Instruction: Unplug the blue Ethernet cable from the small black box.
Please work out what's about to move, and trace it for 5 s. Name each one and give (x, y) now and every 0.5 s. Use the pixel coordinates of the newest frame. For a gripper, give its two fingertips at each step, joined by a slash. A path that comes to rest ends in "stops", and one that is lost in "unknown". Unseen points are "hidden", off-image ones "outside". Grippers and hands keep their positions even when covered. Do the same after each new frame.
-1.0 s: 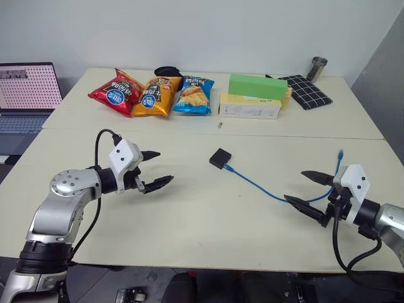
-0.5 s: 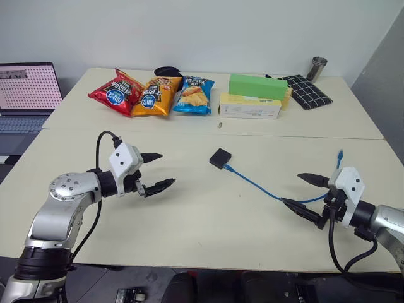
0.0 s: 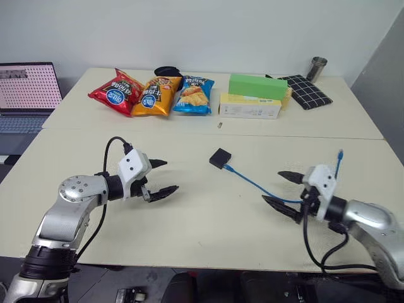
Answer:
small black box: (220, 158) (218, 158) (217, 158) (211, 161) (206, 162) (205, 158) (202, 160) (201, 163) (203, 167) (204, 171) (205, 173)
blue Ethernet cable: (292, 197) (290, 196) (289, 196) (289, 193) (287, 190) (286, 187) (285, 188) (284, 189) (285, 190) stops
left gripper: (167, 162)/(179, 186) (175, 167)/(184, 191) (178, 170)/(185, 195) (184, 165)/(191, 184) (192, 161)/(199, 176) (201, 156)/(207, 168) (204, 163)/(206, 168) (203, 167)/(205, 171) (203, 171)/(204, 176) (203, 175)/(204, 180) (203, 177)/(204, 182)
right gripper: (278, 172)/(262, 196) (239, 162)/(223, 180) (226, 167)/(218, 175) (225, 165)/(223, 172) (223, 163)/(224, 168) (222, 159)/(223, 164) (220, 160)/(221, 167) (218, 164)/(219, 178) (219, 166)/(218, 181) (220, 167)/(217, 184) (220, 171)/(216, 186)

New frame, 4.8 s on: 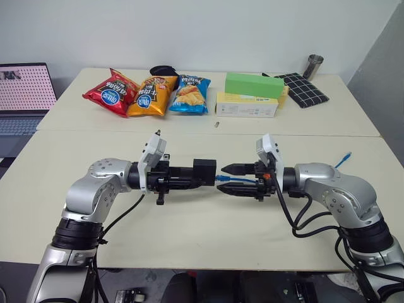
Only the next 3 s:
small black box: (205, 172) (205, 173) (205, 174) (199, 172) (194, 156) (181, 143) (171, 143)
blue Ethernet cable: (287, 191) (287, 192) (287, 194) (306, 198) (319, 198) stops
left gripper: (203, 176)/(204, 182) (203, 177)/(204, 183) (203, 178)/(203, 184) (197, 176)/(197, 181) (193, 160)/(194, 165) (180, 145)/(184, 149) (167, 142)/(178, 146)
right gripper: (221, 169)/(217, 187) (219, 174)/(216, 184) (217, 177)/(216, 182) (246, 160)/(246, 164) (271, 144)/(262, 153) (257, 144)/(244, 160) (241, 148)/(230, 167)

